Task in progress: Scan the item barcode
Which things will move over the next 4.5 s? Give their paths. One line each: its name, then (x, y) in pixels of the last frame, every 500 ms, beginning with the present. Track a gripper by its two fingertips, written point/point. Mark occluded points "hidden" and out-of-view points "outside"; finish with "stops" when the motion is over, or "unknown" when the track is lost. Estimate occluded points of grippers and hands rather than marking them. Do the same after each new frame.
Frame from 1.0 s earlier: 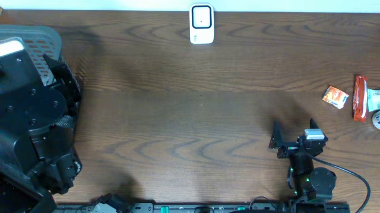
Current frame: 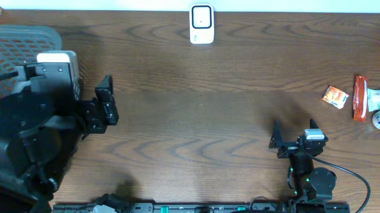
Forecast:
left gripper: (55, 77)/(109, 75) (68, 94)/(113, 93) (79, 106)/(116, 105) (86, 112)/(121, 111) (93, 117)/(125, 116) (96, 120)/(126, 119) (94, 121)/(123, 118) stops

